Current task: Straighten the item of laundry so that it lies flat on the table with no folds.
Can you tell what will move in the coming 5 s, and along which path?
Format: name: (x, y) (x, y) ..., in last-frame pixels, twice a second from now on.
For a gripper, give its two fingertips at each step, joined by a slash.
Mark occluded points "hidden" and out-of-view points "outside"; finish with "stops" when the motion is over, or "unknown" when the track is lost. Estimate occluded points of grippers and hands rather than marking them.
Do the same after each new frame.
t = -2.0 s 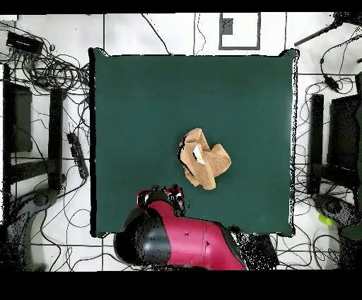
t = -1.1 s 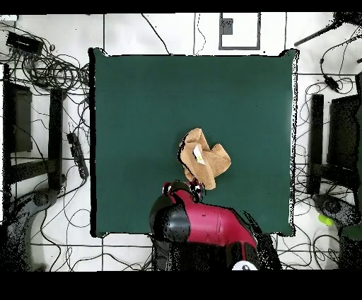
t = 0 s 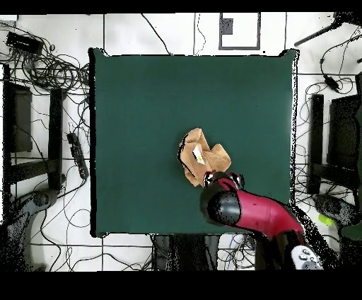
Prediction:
tan towel: (203, 159) (203, 159) (203, 159) (202, 159) (202, 159) (202, 160) (202, 163) (197, 164) (194, 163) (193, 164) (180, 167)
gripper: (216, 170)/(228, 171) (222, 157)/(233, 159) (207, 151)/(217, 154) (189, 144)/(198, 146) (182, 148)/(192, 149) (185, 150)/(185, 150) (186, 162)/(186, 162) (168, 163)/(168, 163) (167, 157)/(167, 157) (170, 159)/(170, 159) (167, 162)/(167, 162)

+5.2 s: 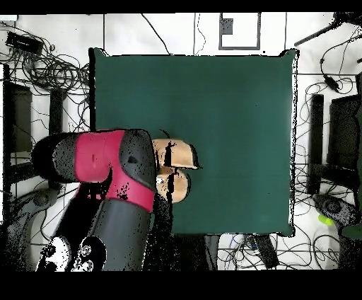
tan towel: (172, 169) (173, 169) (170, 176) stops
gripper: (163, 166)/(163, 166) (162, 168)/(166, 177) (189, 156)/(196, 170) (222, 145)/(229, 160) (235, 120)/(245, 132) (237, 113)/(248, 122) (227, 111)/(237, 120) (213, 113)/(221, 121) (192, 119)/(200, 125) (180, 122)/(189, 127) (184, 120)/(194, 124)

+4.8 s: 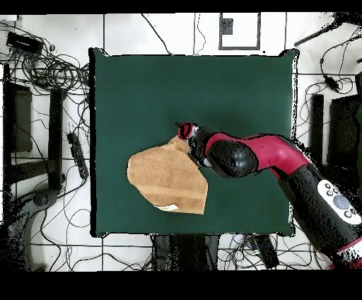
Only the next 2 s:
gripper: (180, 123)/(190, 127) (189, 116)/(199, 118) (195, 110)/(206, 110) (195, 113)/(206, 113) (195, 128)/(205, 128)

